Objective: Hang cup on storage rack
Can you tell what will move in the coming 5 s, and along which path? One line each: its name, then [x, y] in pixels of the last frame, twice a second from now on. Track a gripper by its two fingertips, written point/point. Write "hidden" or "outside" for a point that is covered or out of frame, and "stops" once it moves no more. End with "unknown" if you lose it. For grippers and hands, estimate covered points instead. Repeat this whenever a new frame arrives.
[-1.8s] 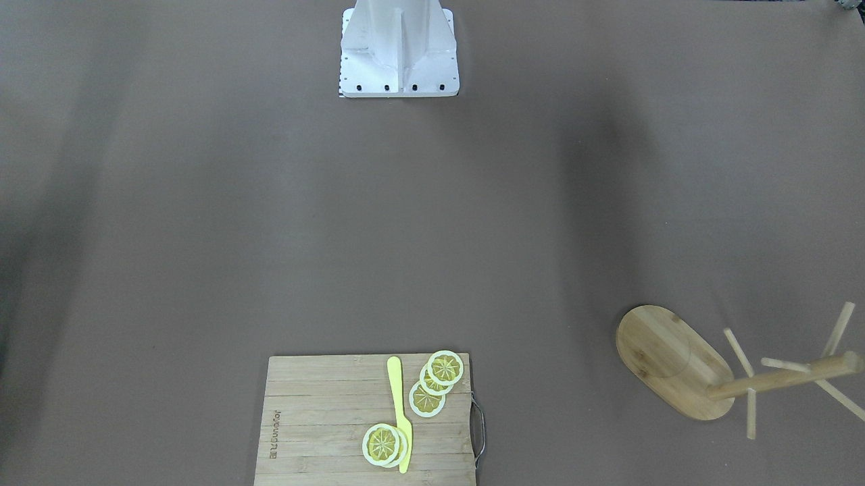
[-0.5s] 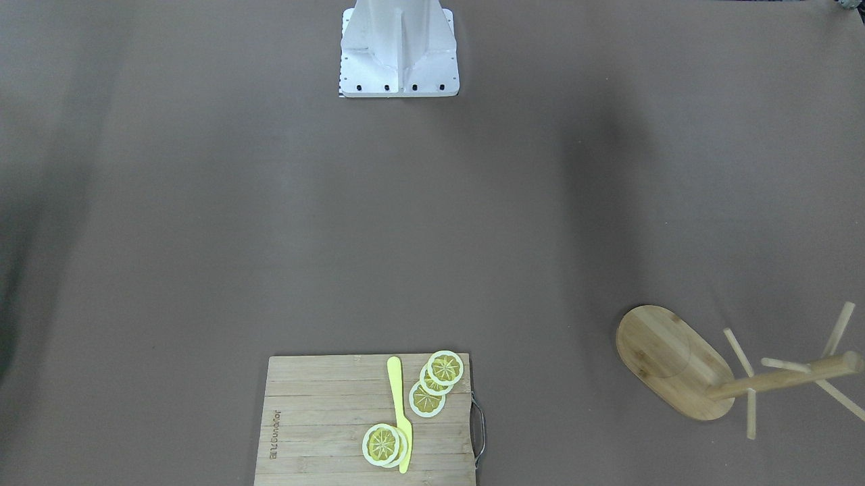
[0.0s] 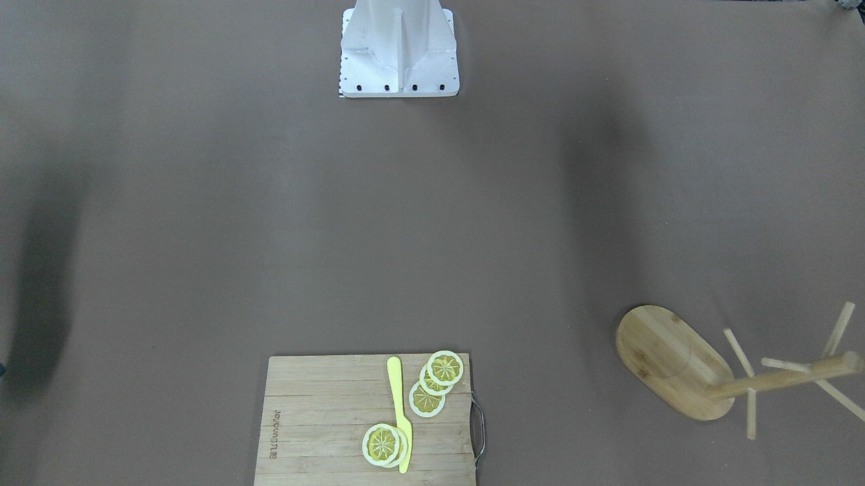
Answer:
blue mug with yellow interior: hidden hidden hidden [261, 273] [330, 235] [371, 221] [393, 222] [415, 224] stops
robot's right gripper: outside [11, 348]/[9, 346] [139, 288]/[138, 286] [243, 248]/[241, 246] [320, 208]/[319, 206] [375, 179]/[375, 177] [408, 185]/[408, 183] [416, 194]/[416, 190] [415, 202]/[410, 187] [362, 227]/[342, 188] [244, 258]/[208, 222]

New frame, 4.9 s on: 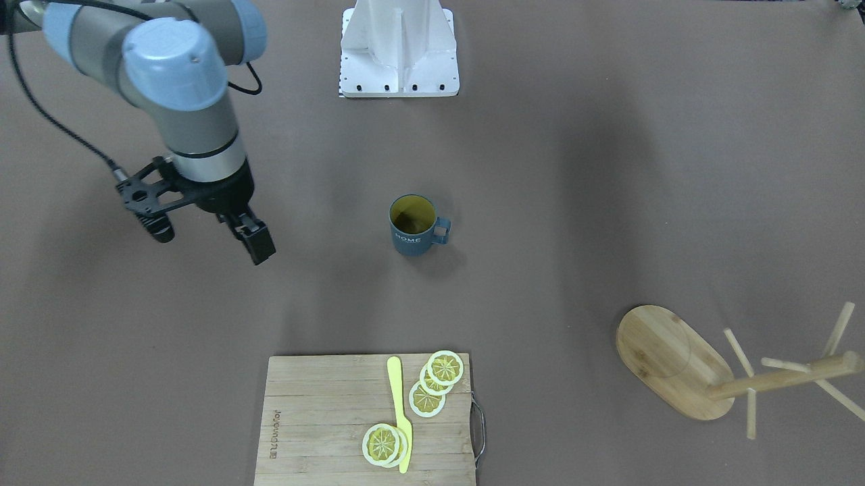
robot's left gripper: outside outside/[857, 152] [832, 192]/[776, 171] [730, 216]/[678, 195] [613, 228]/[567, 203] [541, 236]/[499, 211] [502, 238]/[466, 214] [481, 251]/[449, 226] [471, 253]/[445, 231] [466, 252]/[442, 232] [455, 249]/[440, 236]
robot's right gripper: [265, 255]/[232, 217] [102, 262]/[46, 238] outside outside outside stops

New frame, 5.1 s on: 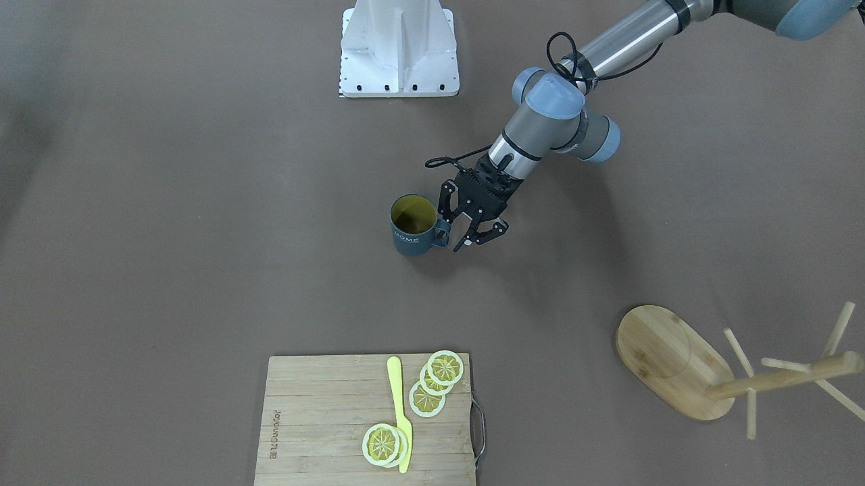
blue mug with yellow interior: [418, 225] [417, 225] [417, 222] [417, 217] [416, 214] [411, 211] [410, 209] [439, 218] [524, 266] [640, 336] [712, 362]
robot's left gripper: [455, 249]/[440, 237] [450, 247]/[437, 236] [445, 244]/[436, 237] [442, 241]/[439, 239] [440, 239]/[437, 237] [433, 232]/[430, 230] [428, 227]/[426, 225] [436, 221]/[435, 220] [494, 257]/[495, 257] [590, 320]/[593, 321] [657, 344]/[660, 346]

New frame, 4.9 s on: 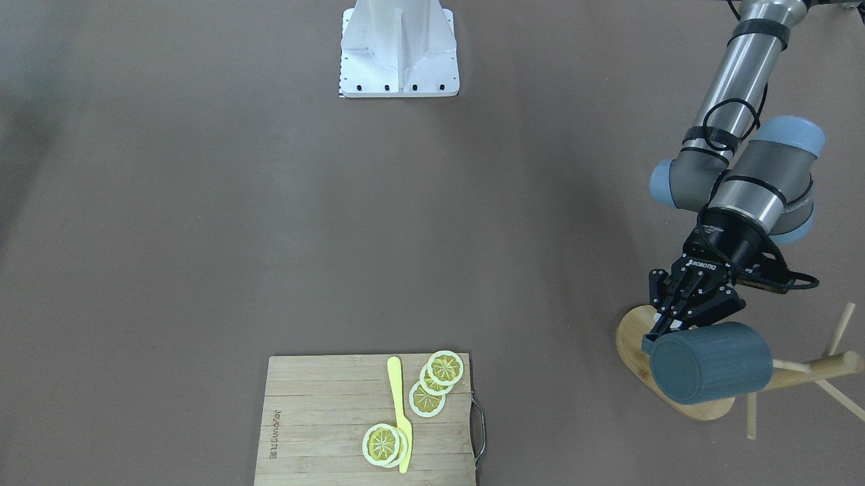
blue mug with yellow interior: [710, 362] [728, 362] [748, 364] [754, 368] stops
robot's left gripper: [653, 343]/[656, 344] [674, 342]/[677, 344] [693, 344]/[697, 345] [700, 344]/[704, 345] [702, 343]/[706, 345] [689, 327]/[728, 344] [683, 310]/[741, 332] [681, 278]/[741, 293] [691, 234]/[742, 223] [709, 227]/[711, 195] [744, 238]/[713, 207]

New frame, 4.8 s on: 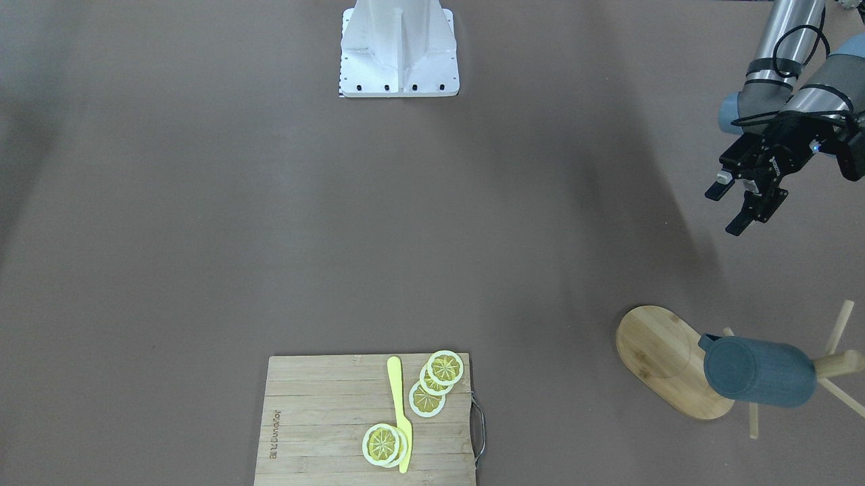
robot's left gripper: [729, 233]/[711, 200] [768, 243]/[725, 216] [850, 257]/[788, 238] outside outside outside outside outside outside outside outside

